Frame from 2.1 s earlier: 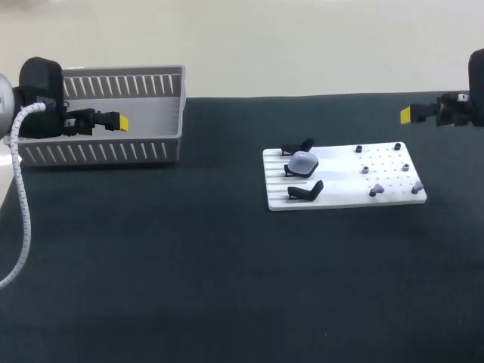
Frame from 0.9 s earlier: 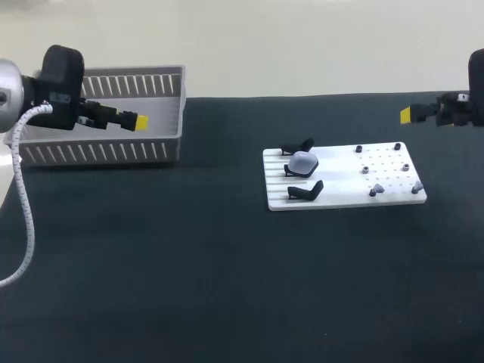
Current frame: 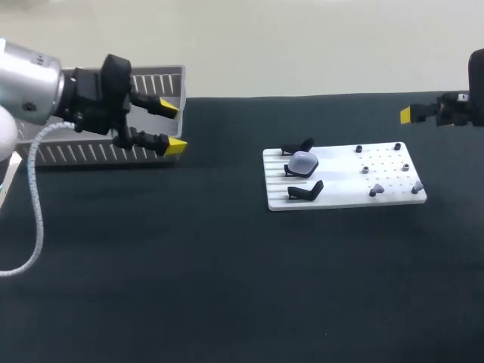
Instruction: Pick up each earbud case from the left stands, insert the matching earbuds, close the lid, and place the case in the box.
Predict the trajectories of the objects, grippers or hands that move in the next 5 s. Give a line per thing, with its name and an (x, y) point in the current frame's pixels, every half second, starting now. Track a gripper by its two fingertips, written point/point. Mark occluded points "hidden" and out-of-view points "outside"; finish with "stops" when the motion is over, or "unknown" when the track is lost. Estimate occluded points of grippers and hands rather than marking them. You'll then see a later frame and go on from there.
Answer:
robot's left gripper: (175, 115)/(183, 147) (215, 127)/(217, 158) (221, 130)/(223, 157) (226, 132)/(226, 161) (257, 140)/(255, 169) (264, 150)/(262, 179) (274, 155)/(273, 181) (281, 159)/(280, 178) (285, 160)/(285, 174) (290, 159)/(290, 173) (294, 160)/(294, 173)

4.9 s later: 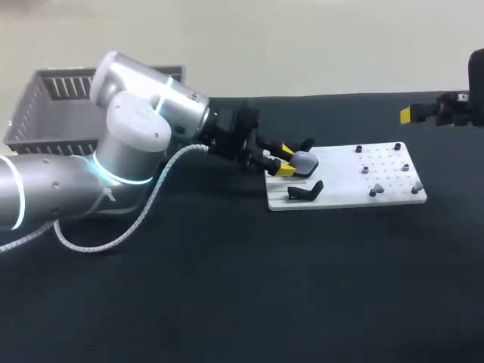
lavender earbud case: (303, 163) (304, 163) (304, 161) (304, 150) (304, 140) (303, 144) stops
robot's left gripper: (294, 160)/(293, 173) (298, 162)/(297, 174) (300, 163)/(300, 173) (302, 149)/(300, 159) (302, 139)/(301, 150) (299, 144)/(298, 155) stops
robot's right gripper: (404, 119)/(437, 122) (404, 119)/(437, 122) (404, 119)/(437, 122) (404, 119)/(437, 122) (404, 119)/(437, 122) (404, 119)/(437, 122) (404, 119)/(437, 122) (386, 129)/(419, 125) (344, 151)/(378, 143) (314, 155)/(348, 146) (306, 154)/(338, 147)

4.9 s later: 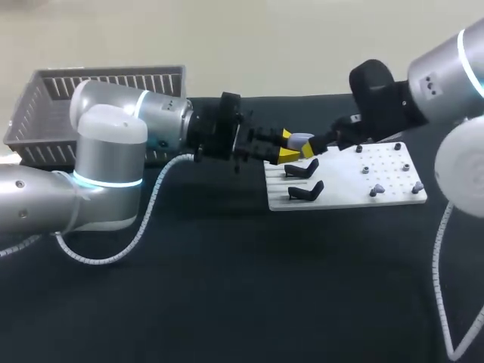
robot's right gripper: (307, 154)/(339, 147) (303, 153)/(335, 147) (304, 146)/(337, 142) (327, 141)/(362, 134) (380, 168)/(423, 159) (400, 192)/(444, 179) (411, 192)/(436, 184) (411, 188)/(431, 182) (412, 189)/(428, 185) (414, 189)/(428, 186) (415, 188)/(422, 186)

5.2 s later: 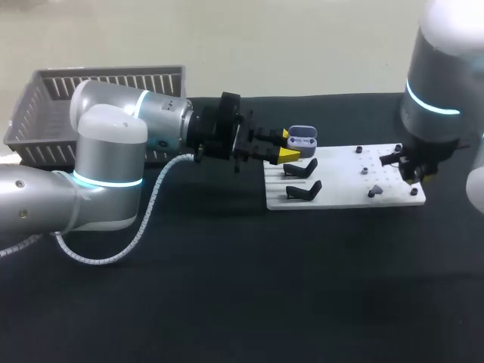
lavender earbud: (417, 178) (404, 161) (382, 143) (362, 135) (342, 127) (328, 123) (319, 122) (312, 121) (312, 123) (314, 131) (312, 133)
robot's right gripper: (412, 181)/(420, 179) (397, 161)/(406, 160) (377, 145)/(386, 144) (373, 141)/(382, 141) (339, 125)/(348, 128) (329, 121)/(338, 123) (323, 119)/(331, 123) (312, 119)/(319, 123) (314, 122)/(321, 126) (316, 129)/(323, 133) (313, 133)/(320, 136)

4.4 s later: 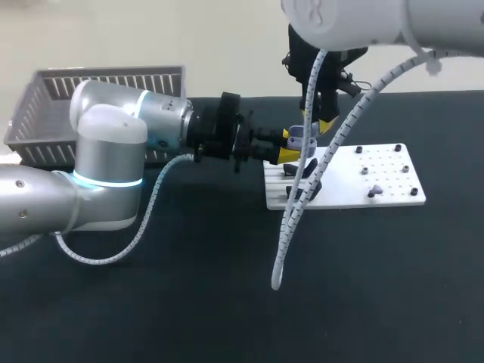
lavender earbud: (315, 130) (313, 133) (311, 135) (310, 137) (310, 137) (308, 138) stops
robot's right gripper: (316, 128)/(323, 132) (314, 132)/(321, 136) (310, 132)/(317, 136) (311, 136)/(318, 140) (310, 137)/(316, 141) (309, 137)/(315, 141) (292, 124)/(321, 144) (316, 133)/(365, 157) (353, 139)/(402, 166) (357, 139)/(405, 168) (367, 166)/(418, 182)

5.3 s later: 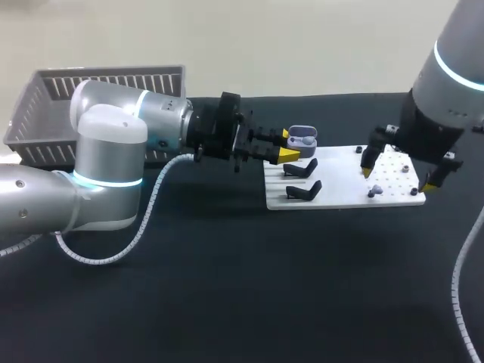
lavender earbud: (377, 190) (377, 190) (377, 190) (377, 190) (379, 186) (380, 174) (362, 154) (344, 139) (332, 130) (317, 126) (301, 130)
robot's right gripper: (370, 176)/(420, 189) (367, 185)/(404, 194) (371, 187)/(391, 193) (372, 192)/(387, 196) (373, 192)/(382, 194) (378, 176)/(387, 177) (367, 153)/(376, 153) (337, 139)/(347, 137) (334, 133)/(343, 132) (311, 127)/(320, 124) (296, 131)/(304, 128)

